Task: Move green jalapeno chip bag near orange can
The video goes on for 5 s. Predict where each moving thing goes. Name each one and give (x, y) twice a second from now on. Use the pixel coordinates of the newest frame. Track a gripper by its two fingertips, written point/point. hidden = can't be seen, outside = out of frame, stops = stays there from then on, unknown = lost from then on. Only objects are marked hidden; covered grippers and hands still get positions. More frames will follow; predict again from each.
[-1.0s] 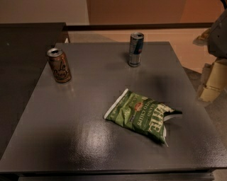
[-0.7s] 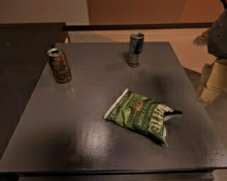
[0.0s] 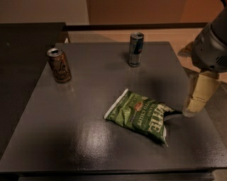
green jalapeno chip bag: (140, 115) (140, 115) (140, 115) (138, 114) (136, 112) (131, 109) (120, 101) (109, 93) (99, 85) (91, 79) (87, 76)
robot gripper: (188, 114)/(179, 54) (171, 131)/(163, 71) (159, 146)/(148, 87) (152, 136)/(145, 94) (145, 126)/(142, 102) (136, 116)/(136, 104) (123, 104)/(123, 95) (111, 93)/(111, 87) (99, 86)/(100, 80) (91, 79)/(92, 73) (87, 77)/(88, 71)

